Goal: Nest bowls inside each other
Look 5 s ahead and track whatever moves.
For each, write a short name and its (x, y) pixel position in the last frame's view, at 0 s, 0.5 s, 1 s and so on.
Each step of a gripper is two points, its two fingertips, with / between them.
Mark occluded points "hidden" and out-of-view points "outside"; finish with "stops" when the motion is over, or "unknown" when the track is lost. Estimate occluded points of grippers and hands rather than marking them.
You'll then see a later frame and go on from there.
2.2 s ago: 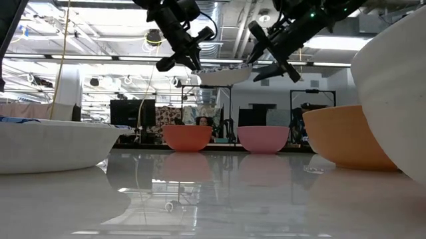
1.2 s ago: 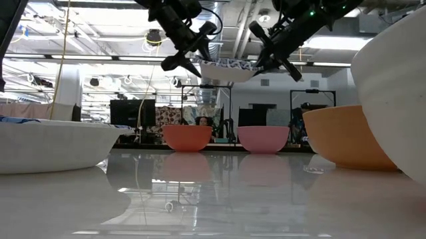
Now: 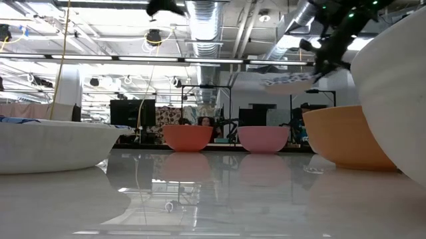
small patterned paper bowl: (288, 84) (300, 83) (319, 87) (328, 105) (331, 116) hidden hidden hidden hidden hidden hidden
robot's left gripper: (186, 14)/outside outside outside stops
robot's right gripper: (310, 90)/(310, 90) (325, 90)/(325, 90) (344, 90)/(344, 90) (352, 113)/(352, 113) (360, 126)/(360, 126) (357, 139)/(357, 140) (353, 147)/(353, 147) (351, 146)/(354, 149) (345, 141)/(353, 150) (338, 129)/(348, 142) (337, 122)/(349, 134)

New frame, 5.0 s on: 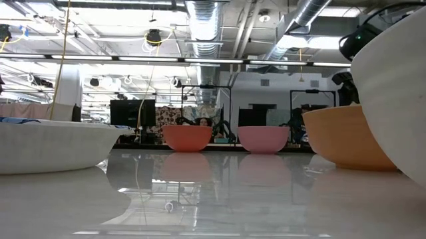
blue-patterned paper bowl: (48, 145) (48, 145) (48, 145) (48, 145) (48, 145) (48, 145) (48, 145) (48, 145) (55, 143) (115, 125) (174, 80)
robot's left gripper: outside outside outside outside (91, 41)/(96, 27) (61, 105)/(65, 97) (40, 139)/(43, 128) (30, 154)/(33, 146) (39, 150)/(39, 150) (101, 125)/(101, 125) (155, 85)/(155, 85)
robot's right gripper: (337, 122)/(349, 134) (331, 114)/(343, 128) (312, 96)/(324, 110) (305, 77)/(313, 94) (298, 77)/(306, 94) (297, 78)/(305, 96) (297, 78)/(305, 96) (296, 78)/(304, 96) (296, 78)/(304, 96) (296, 78)/(304, 96) (293, 64)/(299, 83)

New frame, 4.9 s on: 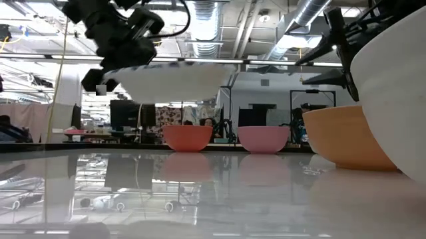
blue-patterned paper bowl: (170, 82) (187, 72) (201, 64) (204, 64) (206, 67) (208, 69) (212, 73) (218, 82) (239, 90) (274, 99) (312, 109)
robot's left gripper: (147, 93)/(147, 93) (169, 74)/(169, 74) (175, 74)/(175, 74) (180, 71)/(180, 71) (180, 72)/(180, 72) (180, 74)/(182, 71) (176, 78)/(187, 66) stops
robot's right gripper: (294, 69)/(301, 88) (280, 53)/(288, 69) (255, 42)/(265, 58) (240, 51)/(251, 68) (239, 60)/(247, 71) (239, 73)/(240, 74) (242, 78)/(242, 79) (245, 87)/(245, 87) (263, 97)/(263, 97) (308, 98)/(308, 98) (341, 107)/(341, 107)

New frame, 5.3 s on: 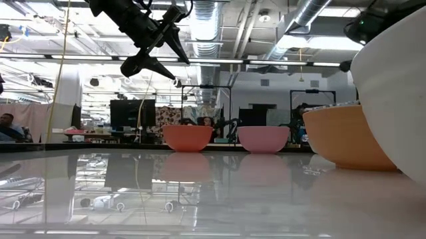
robot's right gripper: (356, 115)/(356, 115) (360, 122)/(360, 122) (353, 127)/(353, 127) (349, 121)/(349, 121) (357, 134)/(357, 134) (359, 138)/(359, 138) (354, 143)/(354, 143) (349, 140)/(352, 143) (345, 131)/(351, 138) (343, 124)/(352, 135) (344, 123)/(354, 135)

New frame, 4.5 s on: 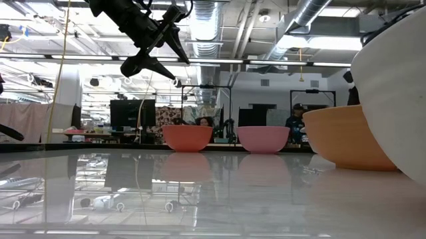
robot's right gripper: (343, 124)/(352, 135) (344, 123)/(354, 135) (343, 120)/(353, 131) (356, 126)/(361, 131) (358, 126)/(363, 131) (353, 131)/(358, 136) (351, 134)/(356, 139) (353, 139)/(359, 143) (338, 128)/(343, 133) (336, 127)/(341, 132) (346, 137)/(352, 142)

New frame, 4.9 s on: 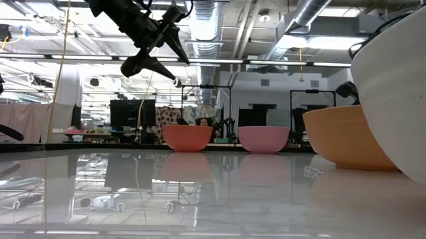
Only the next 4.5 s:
red plastic bowl: (187, 138) (187, 138) (187, 138) (187, 138) (187, 138) (187, 138) (186, 136) (174, 135) (211, 99) (222, 84)
robot's left gripper: (176, 78)/(188, 64) (176, 78)/(188, 64) (177, 77)/(187, 65) (170, 83)/(176, 78) (178, 102)/(182, 105) (187, 118)/(190, 122) (182, 137)/(182, 138) (178, 135)/(178, 135) (204, 98)/(204, 98) (204, 85)/(204, 85)
robot's right gripper: (348, 138)/(354, 142) (338, 131)/(343, 136) (304, 95)/(307, 101) (295, 78)/(297, 85) (295, 77)/(296, 84) (296, 76)/(297, 83) (296, 76)/(297, 84) (297, 82)/(298, 89) (301, 100)/(304, 107) (304, 81)/(307, 84)

